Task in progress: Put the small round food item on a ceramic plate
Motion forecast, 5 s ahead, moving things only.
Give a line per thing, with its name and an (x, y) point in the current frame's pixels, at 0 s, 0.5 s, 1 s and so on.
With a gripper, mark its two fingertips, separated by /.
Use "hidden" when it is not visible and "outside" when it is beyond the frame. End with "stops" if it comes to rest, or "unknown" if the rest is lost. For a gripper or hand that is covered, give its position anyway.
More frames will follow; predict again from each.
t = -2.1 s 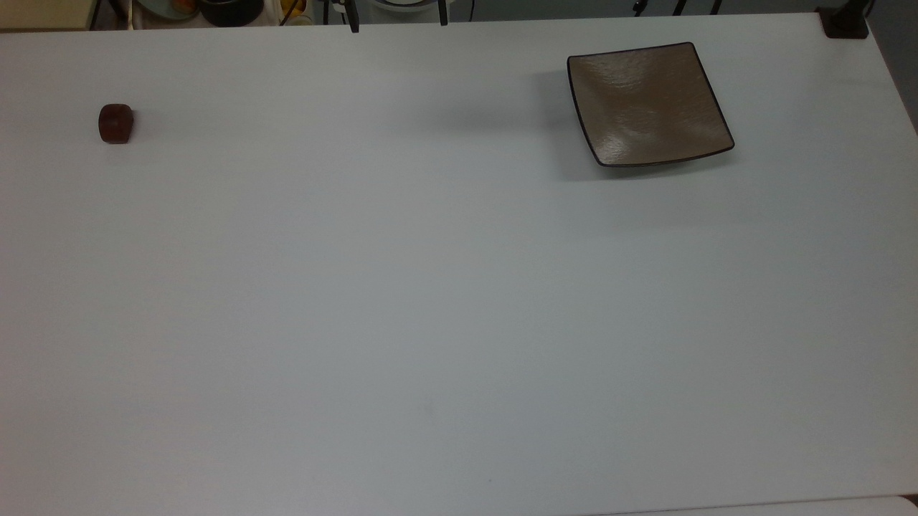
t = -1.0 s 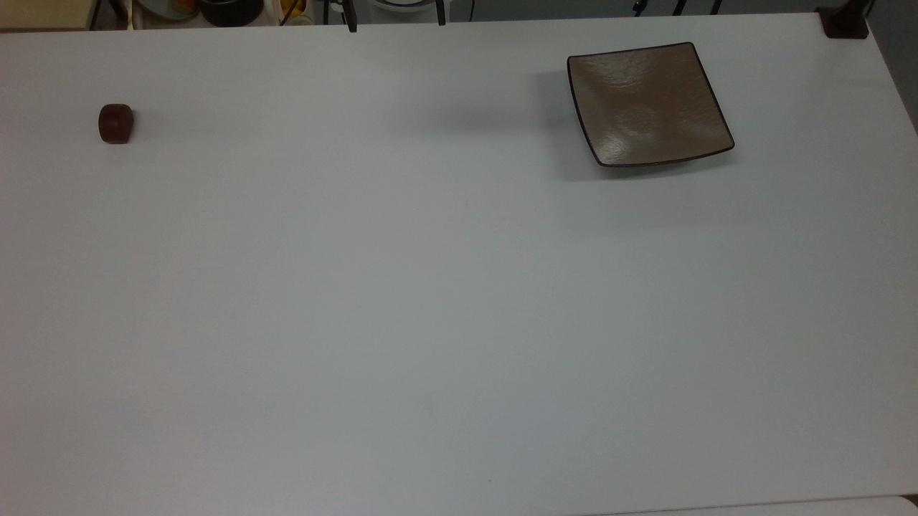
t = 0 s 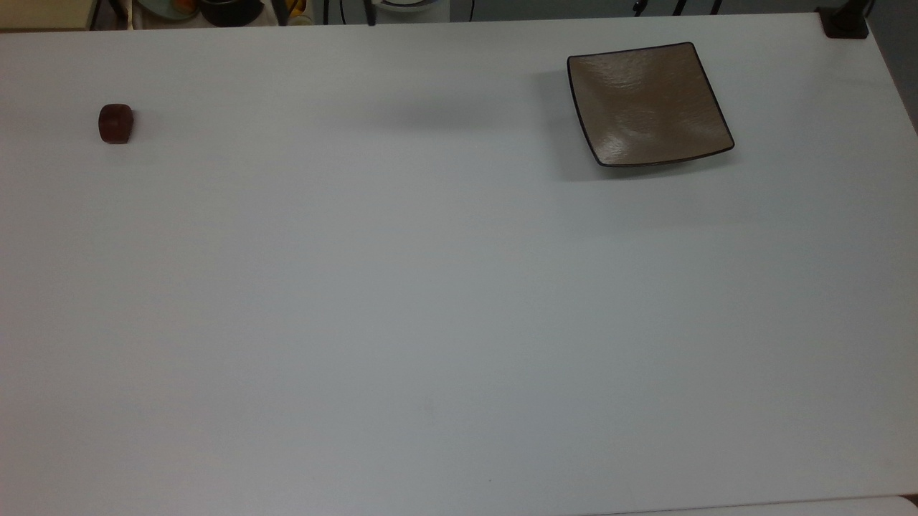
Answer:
small reddish-brown food piece: (116, 123) (116, 123) (116, 123) (116, 123) (116, 123) (116, 123) (116, 123) (113, 123) (113, 96) (134, 48) (250, 22)
gripper: (293, 23)/(374, 22) (180, 8)/(262, 6) outside (45, 49)/(115, 50) (61, 86)/(125, 87) (68, 108)/(129, 110) (81, 120)/(140, 122) (103, 125)/(124, 126) (103, 115)/(117, 115) (124, 46)/(143, 45) (243, 26)/(264, 22)

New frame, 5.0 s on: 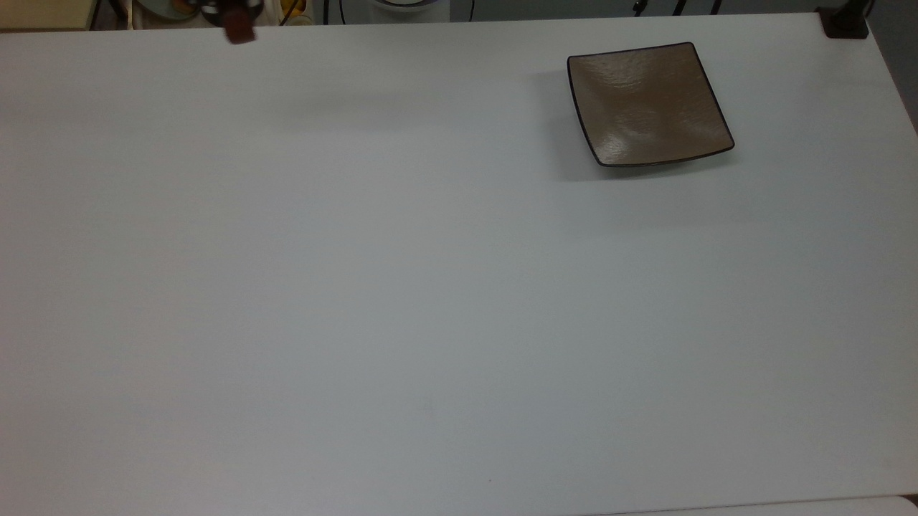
small reddish-brown food piece: (238, 22) (391, 30) (520, 22) (617, 23) (658, 66) (653, 100) (642, 115) stops
gripper: (233, 26)/(254, 22) (381, 35)/(404, 31) (514, 24)/(536, 19) (604, 28)/(623, 23) (648, 76)/(667, 70) (639, 108)/(658, 102) (630, 119)/(651, 114) (620, 116)/(673, 105) (605, 89)/(666, 83) (522, 40)/(595, 49) (415, 2)/(489, 23)

